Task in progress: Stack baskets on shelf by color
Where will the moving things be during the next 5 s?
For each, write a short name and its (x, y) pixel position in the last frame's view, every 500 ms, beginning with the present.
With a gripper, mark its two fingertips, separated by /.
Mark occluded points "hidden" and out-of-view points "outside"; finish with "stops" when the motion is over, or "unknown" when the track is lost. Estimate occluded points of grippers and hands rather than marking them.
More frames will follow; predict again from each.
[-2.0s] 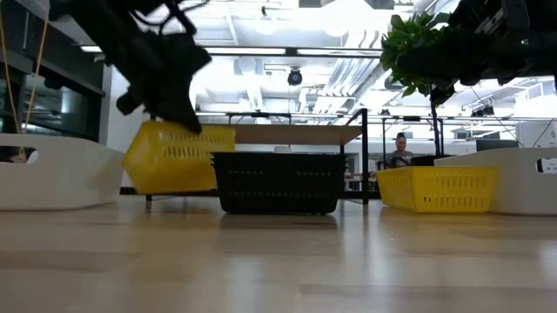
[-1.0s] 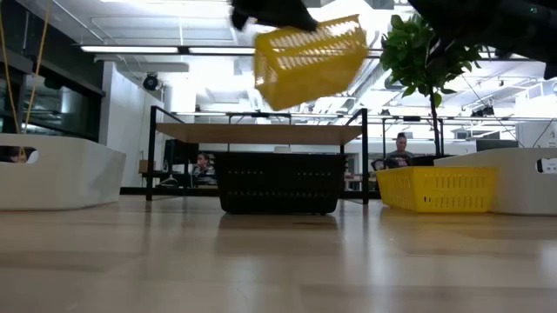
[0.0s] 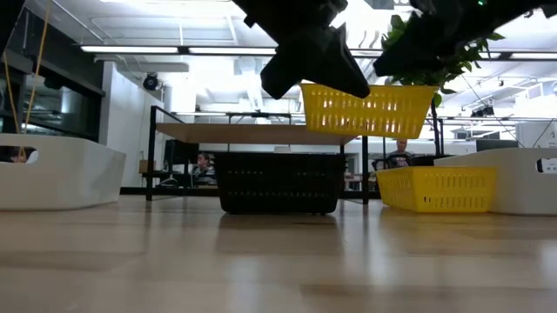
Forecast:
yellow perforated basket: (368, 110) (368, 110) (369, 109) (387, 110) (409, 112) (420, 119) (427, 138) (430, 154) (431, 169) (432, 181) (433, 183)
robot's left gripper: (364, 92)/(364, 92) (364, 91)/(364, 91) (365, 90)/(365, 90) (371, 53)/(372, 60) (345, 8)/(347, 12) outside outside outside outside outside (247, 1)/outside
robot's right gripper: (374, 66)/(376, 72) (354, 102)/(360, 104) (357, 111)/(360, 114) (361, 114)/(361, 114) (398, 112)/(398, 112) (431, 105)/(431, 105) (443, 134)/(443, 134) (446, 150)/(446, 150) (444, 151)/(446, 151) (430, 122)/(449, 121) (439, 146)/(445, 140)

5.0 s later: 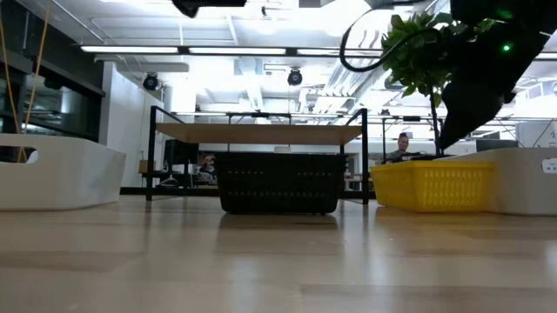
yellow perforated basket: hidden hidden hidden hidden hidden (2, 165) (2, 165) (2, 165) (2, 165) hidden (30, 96)
robot's left gripper: (247, 1)/outside outside outside (67, 76)/(43, 51) outside outside (18, 129)/outside (15, 146)/outside outside outside (40, 101)/(39, 101)
robot's right gripper: (439, 146)/(445, 140) (397, 81)/(396, 89) (405, 40)/(399, 53) (406, 40)/(400, 52) (406, 41)/(400, 54) (406, 45)/(400, 57) stops

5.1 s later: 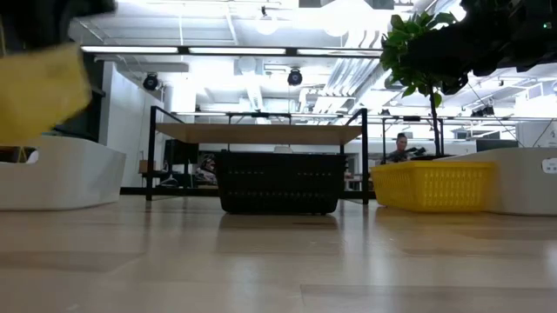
yellow perforated basket: (30, 96) (214, 42) (307, 37) (297, 38) (303, 35) (321, 41) (339, 42) (356, 32) (372, 20) (400, 26) (447, 62)
robot's left gripper: (67, 71)/(67, 71) (235, 6)/(235, 6) (283, 17)/(283, 17) (272, 20)/(272, 20) (273, 15)/(273, 15) (293, 32)/(293, 32) (301, 26)/(303, 25) (315, 7)/outside outside (266, 14)/(276, 3) (247, 12)/(255, 0)
robot's right gripper: (406, 47)/(400, 58) (407, 30)/(400, 45) (384, 15)/(381, 29) (352, 27)/(362, 29) (333, 32)/(357, 36) (335, 43)/(364, 46) (357, 47)/(366, 47) (365, 49)/(366, 49) (370, 45)/(370, 45) (397, 24)/(397, 24) (457, 80)/(457, 80)

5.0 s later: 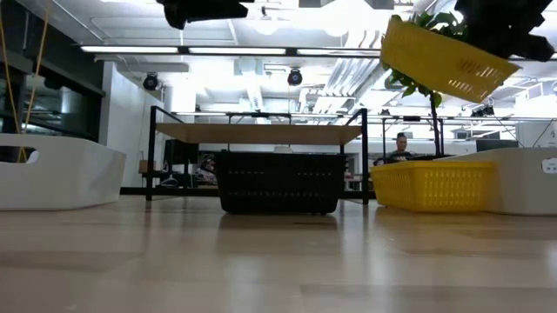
yellow perforated basket: (447, 62) (426, 115) (428, 134) (430, 149) (428, 157) (428, 159) (427, 159) (426, 159) (424, 158) (424, 166) (422, 177)
robot's left gripper: (247, 12)/(255, 0) (240, 13)/(244, 2) (237, 11)/(242, 1) stops
robot's right gripper: (457, 80)/(457, 80) (440, 121)/(440, 121) (448, 141)/(448, 141) (445, 148)/(445, 148) (439, 136)/(453, 139) (447, 113)/(463, 117) (437, 97)/(437, 98) (439, 127)/(439, 127) (428, 119)/(428, 119) (429, 132)/(429, 132) (425, 129)/(425, 129)

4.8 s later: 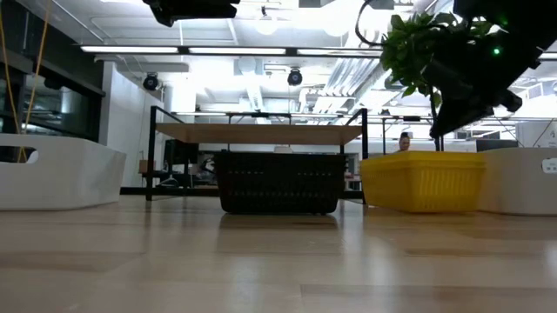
white bin with handles: (511, 181) (511, 181) (511, 181) (511, 181) (511, 181) (511, 181) (511, 181) (511, 181) (510, 166) (444, 96) (382, 65)
robot's left gripper: (237, 13)/(241, 1) (232, 25)/(235, 18) (256, 64)/(259, 57) (262, 47)/(261, 40) (262, 47)/(261, 35) (262, 46)/(261, 35) (262, 44)/(261, 32) (258, 34)/(255, 19) (235, 21)/(230, 2) (233, 13)/outside outside
robot's right gripper: (431, 136)/(431, 136) (429, 131)/(429, 131) (431, 114)/(431, 114) (388, 58)/(388, 58) (387, 69)/(387, 70) (434, 133)/(444, 136) (442, 162)/(458, 161) (450, 178)/(460, 176) (448, 164)/(449, 164) (397, 75)/(397, 75) outside

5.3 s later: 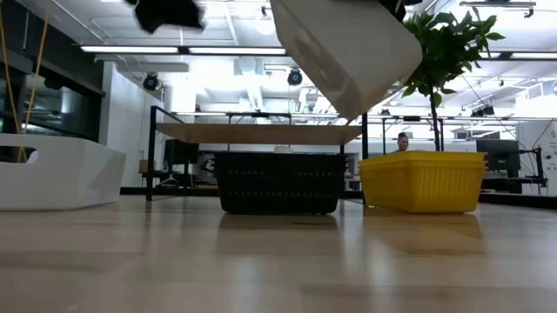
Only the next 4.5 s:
white bin with handles: (345, 47) (346, 37) (346, 37) (346, 37) (346, 37) (346, 38) (346, 38) (346, 38) (352, 46) (359, 57)
white bin with handles: (52, 172) (52, 172) (52, 172) (70, 173) (85, 173) stops
robot's left gripper: (205, 30)/(205, 18) (114, 121)/(114, 121) (98, 152)/(98, 152) (125, 163)/(125, 163) (151, 124)/(151, 124) (114, 122)/(114, 122) (109, 145)/(109, 145) (105, 144)/(105, 144) (115, 111)/(115, 111) (213, 19)/(213, 19)
robot's right gripper: outside outside outside outside outside outside outside outside outside (334, 41)/(334, 41)

